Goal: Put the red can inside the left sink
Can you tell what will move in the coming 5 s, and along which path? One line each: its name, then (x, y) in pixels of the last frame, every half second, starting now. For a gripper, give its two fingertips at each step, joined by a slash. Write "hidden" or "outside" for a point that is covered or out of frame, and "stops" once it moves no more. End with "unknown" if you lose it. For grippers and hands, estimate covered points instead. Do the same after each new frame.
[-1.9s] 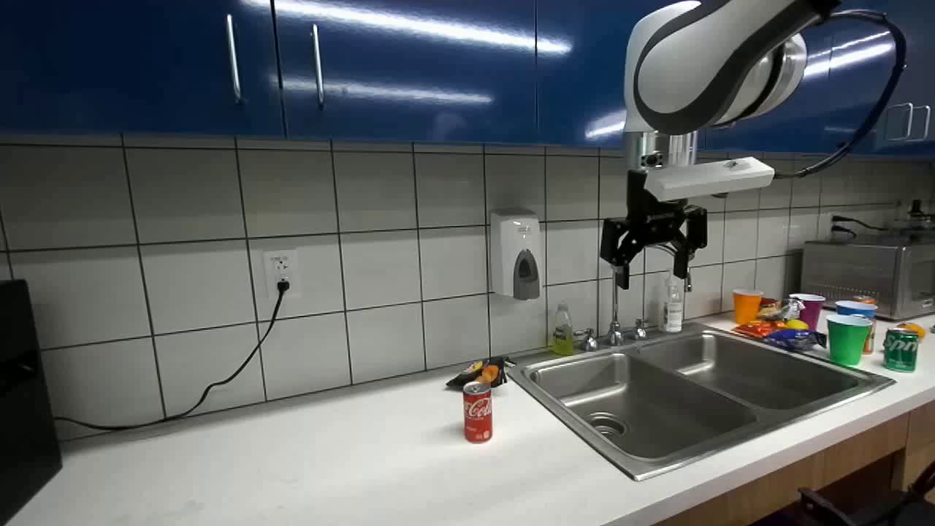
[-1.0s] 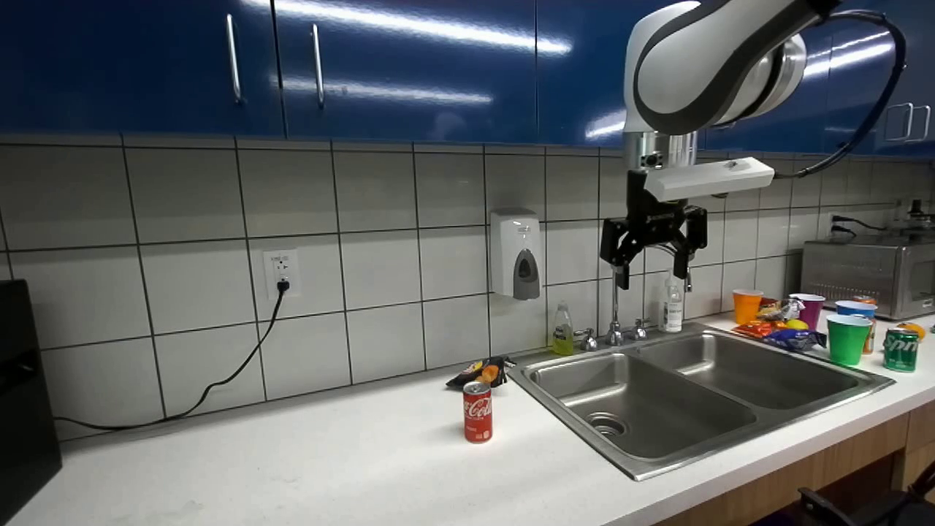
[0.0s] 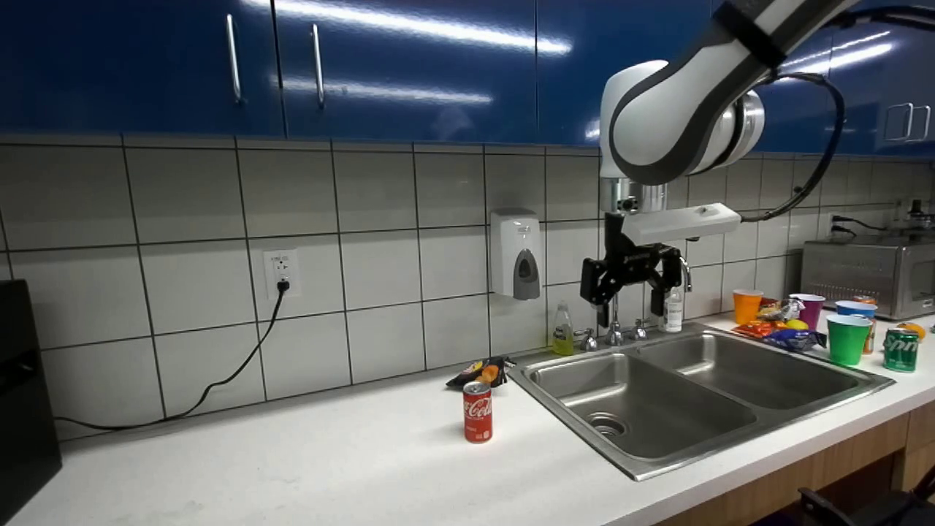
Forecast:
gripper: (653, 313)/(605, 325) (637, 336)/(590, 347) (615, 357)/(571, 368) (590, 366)/(549, 379) (559, 368)/(520, 381) (534, 368)/(496, 381) (523, 368)/(487, 380) (507, 369)/(471, 383) (501, 372)/(466, 386) (500, 378)/(465, 393) (502, 384)/(467, 399)

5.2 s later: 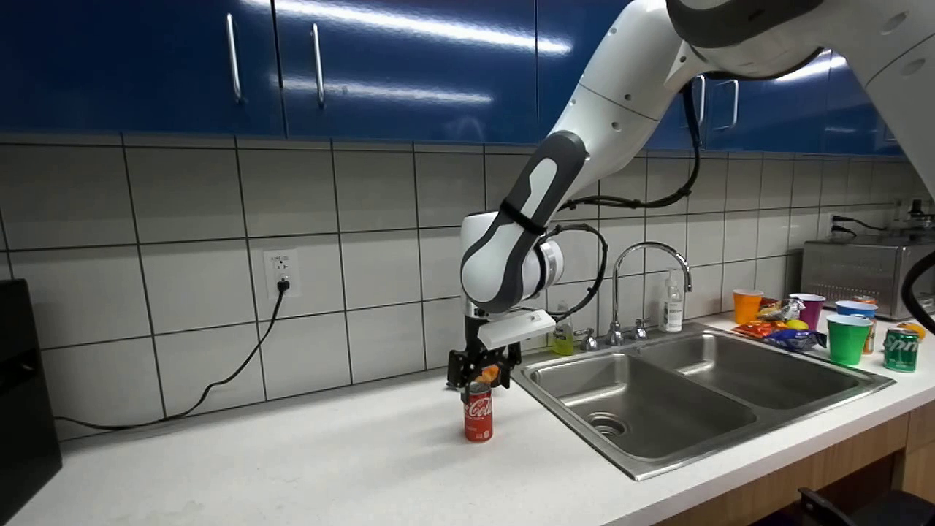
gripper: (503, 385)/(468, 401) (506, 388)/(471, 404) (506, 390)/(472, 406) (503, 391)/(469, 407) (498, 392)/(464, 408) (496, 393)/(462, 408) (489, 400)/(465, 411) (488, 400)/(466, 411) (488, 400)/(466, 411) (489, 399)/(466, 410) (490, 390)/(467, 401)

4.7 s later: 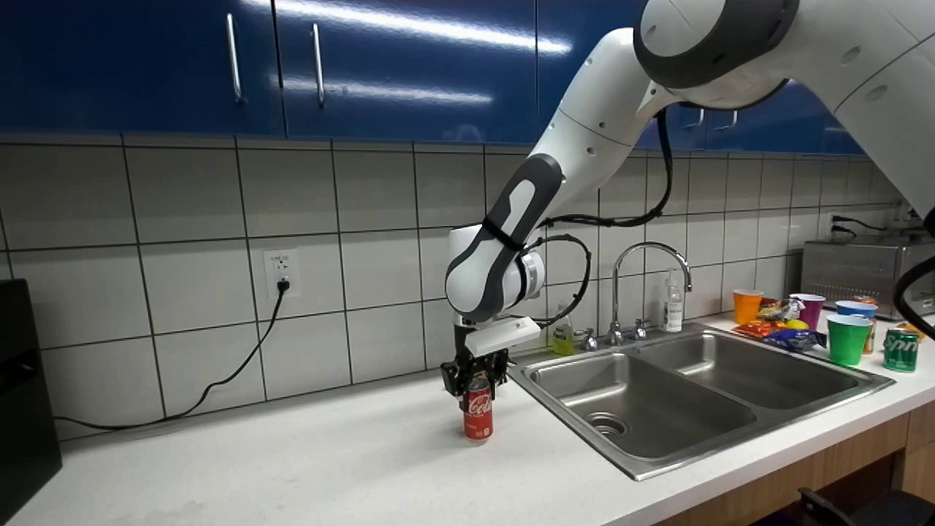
red Coca-Cola can: (478, 409) (485, 402) (491, 395) (501, 382) (516, 372) (534, 368) (551, 367) (564, 367) (581, 367) (598, 368) (619, 372)
gripper: (489, 397)/(466, 408) (492, 386)/(469, 397) (503, 382)/(479, 392) (512, 370)/(487, 380) (529, 360)/(502, 370) (547, 357)/(520, 366) (564, 355)/(536, 364) (576, 355)/(548, 364) (593, 357)/(565, 365) (611, 357)/(583, 366) (632, 362)/(602, 371)

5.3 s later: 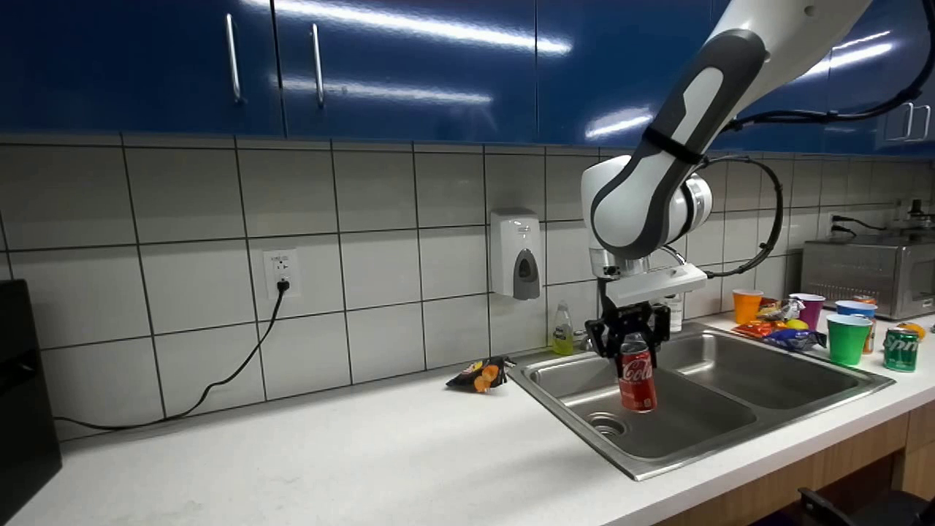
red Coca-Cola can: (636, 376) (664, 380) (679, 384) (679, 385) (671, 384) (662, 384) (653, 387) (641, 391) (628, 400) (622, 412) (623, 425)
gripper: (649, 365)/(619, 374) (677, 367)/(647, 377) (692, 372)/(663, 382) (690, 374)/(662, 384) (684, 373)/(658, 382) (673, 374)/(649, 385) (666, 376)/(642, 386) (653, 380)/(629, 389) (639, 389)/(615, 396) (634, 401)/(609, 407) (635, 416)/(610, 422)

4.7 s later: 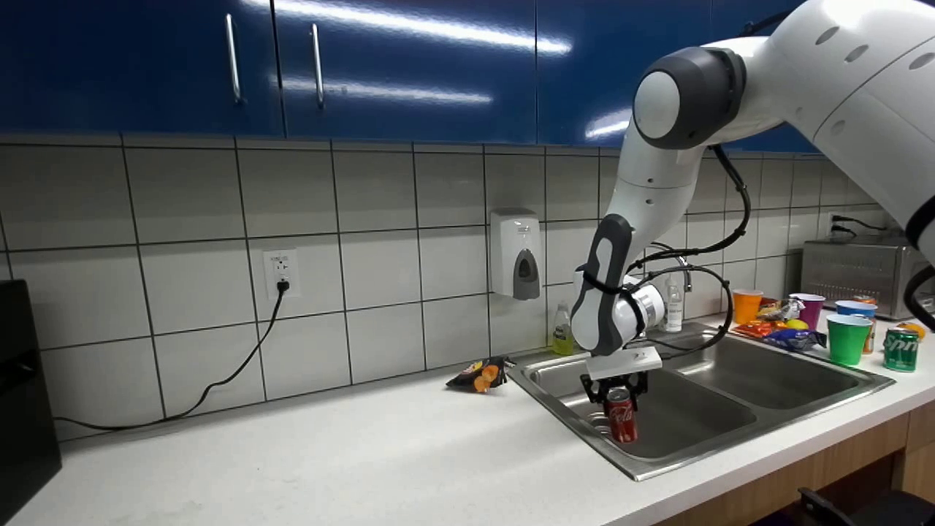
red Coca-Cola can: (621, 418) (624, 430) (627, 437) (629, 442) stops
gripper: (633, 408)/(608, 414) (637, 421)/(612, 428) (640, 430)/(614, 436) (642, 435)/(616, 441) (642, 436)/(616, 442) (646, 430)/(608, 440) (646, 427)/(608, 437) (649, 423)/(609, 434) (653, 404)/(613, 415) (647, 381)/(609, 394) (646, 365)/(607, 379)

